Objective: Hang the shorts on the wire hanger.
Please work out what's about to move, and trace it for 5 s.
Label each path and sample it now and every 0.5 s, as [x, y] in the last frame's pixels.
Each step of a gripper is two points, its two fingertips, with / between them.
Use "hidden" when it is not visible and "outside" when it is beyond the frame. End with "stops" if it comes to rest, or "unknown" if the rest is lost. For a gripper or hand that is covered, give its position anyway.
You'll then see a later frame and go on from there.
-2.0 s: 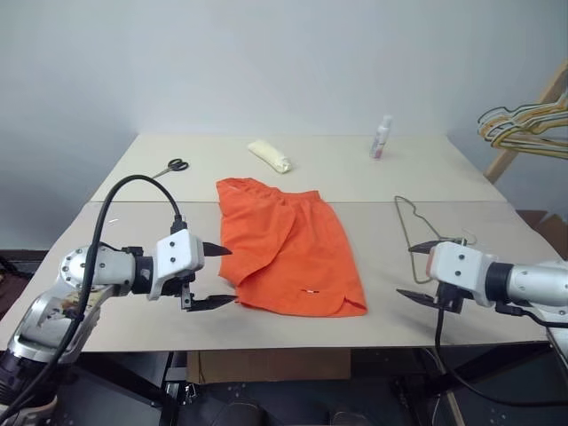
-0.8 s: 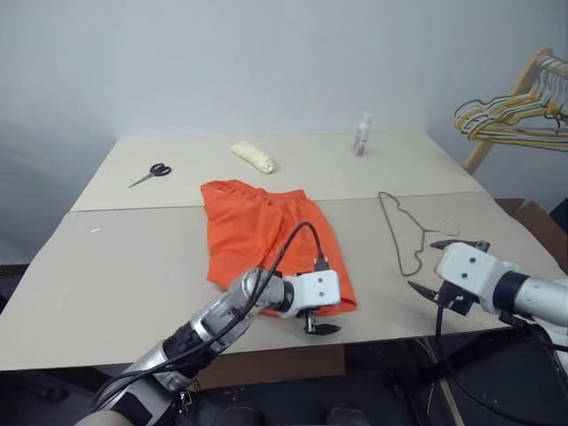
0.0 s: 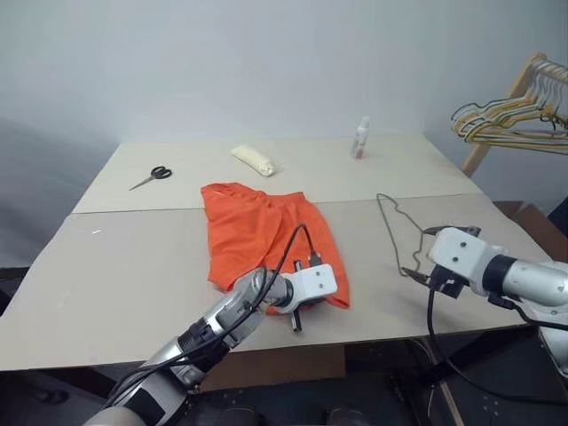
orange shorts: [273, 249] [239, 249] [233, 248] [227, 252] [233, 245] [273, 252] [271, 250] [257, 85] [256, 237] [261, 258] [263, 271]
green wire hanger: [407, 232] [412, 232] [423, 236] [422, 236] [423, 236] [413, 231] [420, 237] [405, 229] [405, 232] [416, 236] [419, 236]
left gripper: [333, 293]/[334, 297] [231, 306]/[232, 310] [194, 298]/[194, 302] [188, 305]/[188, 310] [191, 288]/[191, 292] [206, 278]/[206, 282] [205, 241]/[205, 245] [142, 60]/[146, 63] [184, 302]/[184, 305] [183, 320]/[185, 337] [198, 301]/[205, 340]
right gripper: [421, 232]/[400, 268] [381, 236]/[368, 272] [311, 234]/[309, 268] [292, 233]/[294, 264] [309, 240]/[309, 244] [359, 265]/[358, 270] [341, 217]/[341, 222] [392, 40]/[390, 43] [333, 252]/[333, 256] [341, 291]/[345, 303] [369, 270]/[369, 292]

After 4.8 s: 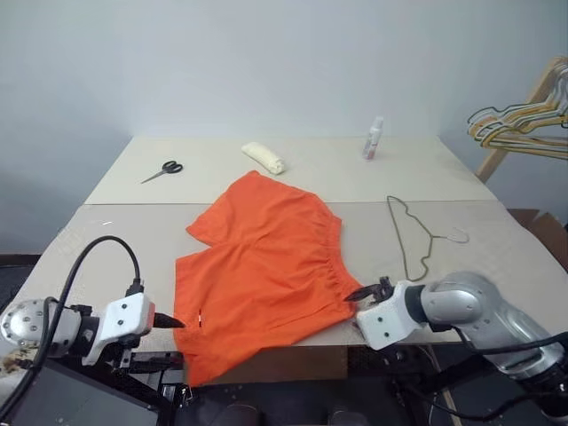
orange shorts: [263, 271] [263, 271] [257, 272] [256, 272] [258, 273] [254, 276] [246, 280] stops
green wire hanger: [418, 236] [420, 236] [414, 232] [412, 233] [409, 234] [377, 204] [328, 155] [306, 148] [292, 147] [270, 138] [256, 120]
left gripper: [186, 326]/[192, 359] [216, 263]/[224, 310] [231, 257]/[238, 307] [238, 260]/[244, 310] [241, 257]/[248, 306] [255, 217]/[261, 247] [276, 155]/[280, 156] [267, 144]/[271, 145] [258, 139]/[261, 141] [238, 130]/[241, 131] [196, 106]/[199, 110]
right gripper: [343, 299]/[355, 325] [408, 227]/[389, 243] [420, 237]/[391, 255] [411, 255]/[396, 264] [405, 260]/[400, 264] [386, 242]/[383, 245] [356, 212]/[353, 215] [345, 211]/[336, 221] [344, 210]/[326, 230] [359, 199]/[327, 233] [357, 225]/[353, 247]

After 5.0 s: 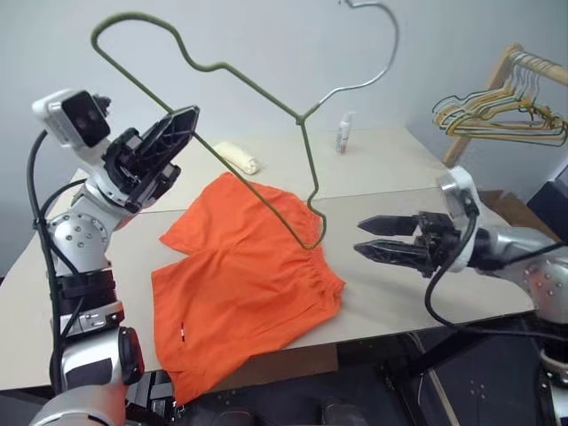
orange shorts: [245, 280] [246, 280] [241, 279] [242, 279] [242, 280] [244, 280] [235, 284] [234, 285] [237, 285] [244, 281] [249, 276]
green wire hanger: [256, 120] [269, 122] [271, 122] [329, 180] [388, 238] [384, 267] [372, 281] [357, 272] [342, 255] [340, 239] [338, 212]
left gripper: [196, 106]/[199, 110] [208, 108]/[210, 112] [213, 111]/[216, 114] [237, 186]/[238, 207] [262, 261]/[261, 299] [264, 270]/[262, 310] [261, 273]/[259, 314] [259, 274]/[258, 315] [260, 276]/[258, 318] [260, 269]/[259, 312] [264, 205]/[268, 249]
right gripper: [357, 225]/[353, 247] [315, 228]/[312, 250] [303, 241]/[301, 245] [349, 278]/[348, 282] [396, 315]/[395, 319] [404, 330]/[404, 334] [407, 349]/[407, 352] [395, 336]/[394, 340] [373, 313]/[373, 316] [369, 297]/[369, 301] [370, 275]/[369, 279]

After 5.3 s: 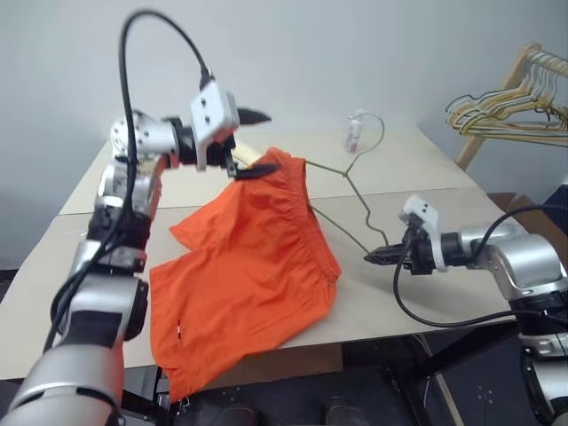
orange shorts: [245, 274] [236, 281] [233, 285] [231, 287] [229, 287] [222, 286] [221, 286] [242, 285] [265, 285] [274, 282] [291, 268]
green wire hanger: [329, 187] [300, 191] [286, 194] [285, 190] [280, 188] [275, 181] [279, 178] [272, 186] [265, 198] [268, 203] [285, 187]
left gripper: [272, 119]/[280, 167] [263, 152]/[252, 193] [256, 174]/[248, 203] [249, 191]/[250, 196] [244, 189]/[245, 194] [240, 186]/[240, 191] [242, 185]/[243, 189] [235, 193]/[236, 197] [227, 204]/[228, 208] [230, 205]/[230, 209] [243, 189]/[243, 194]
right gripper: [365, 256]/[364, 259] [353, 249]/[353, 253] [343, 245]/[343, 248] [346, 232]/[344, 240] [352, 223]/[342, 246] [340, 262]/[320, 280] [306, 271]/[304, 274] [332, 262]/[331, 266] [359, 253]/[358, 257] [367, 244]/[366, 248] [367, 206]/[367, 211]

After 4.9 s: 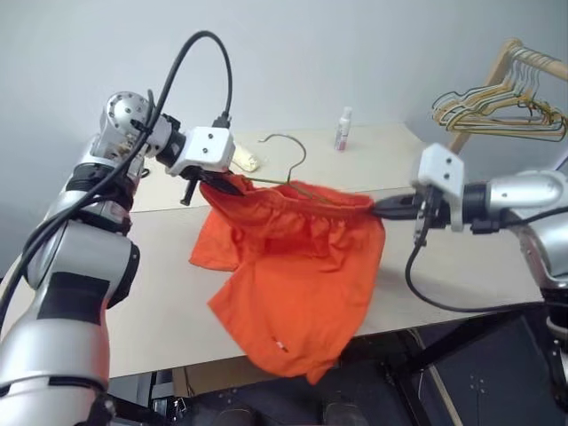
orange shorts: [288, 270] [297, 261] [298, 260] [296, 263] [296, 263] [321, 255] [363, 241] [415, 237] [506, 251] [506, 255] [510, 256]
green wire hanger: [284, 187] [288, 185] [290, 182] [291, 185] [294, 186] [336, 176] [405, 161] [486, 154] hidden hidden hidden
left gripper: [241, 191]/[241, 195] [246, 185]/[246, 189] [248, 184]/[248, 187] [249, 189]/[249, 192] [254, 193]/[254, 196] [255, 183]/[259, 195] [255, 167]/[265, 192] [272, 161]/[287, 198] [288, 149]/[309, 186] [293, 156]/[315, 193] [296, 157]/[318, 197]
right gripper: [370, 208]/[370, 212] [356, 199]/[354, 207] [351, 195]/[345, 215] [351, 201]/[343, 223] [340, 210]/[338, 218] [371, 206]/[369, 211] [426, 199]/[425, 204] [491, 204]/[490, 209] outside outside outside

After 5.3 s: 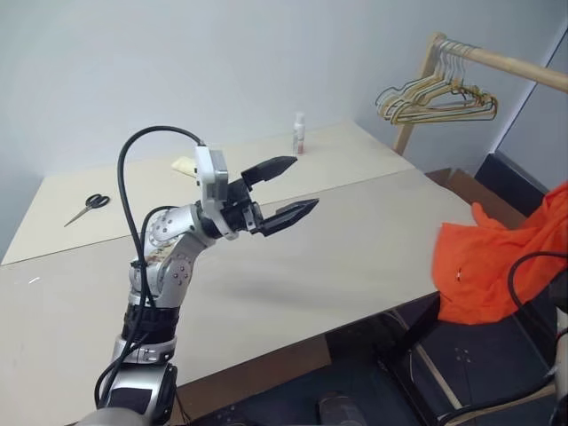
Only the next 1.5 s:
orange shorts: [512, 257] [517, 264] [515, 270] [515, 276]
left gripper: [298, 158]/[319, 200] [296, 152]/[317, 193] [296, 149]/[316, 190] [274, 157]/[297, 193]

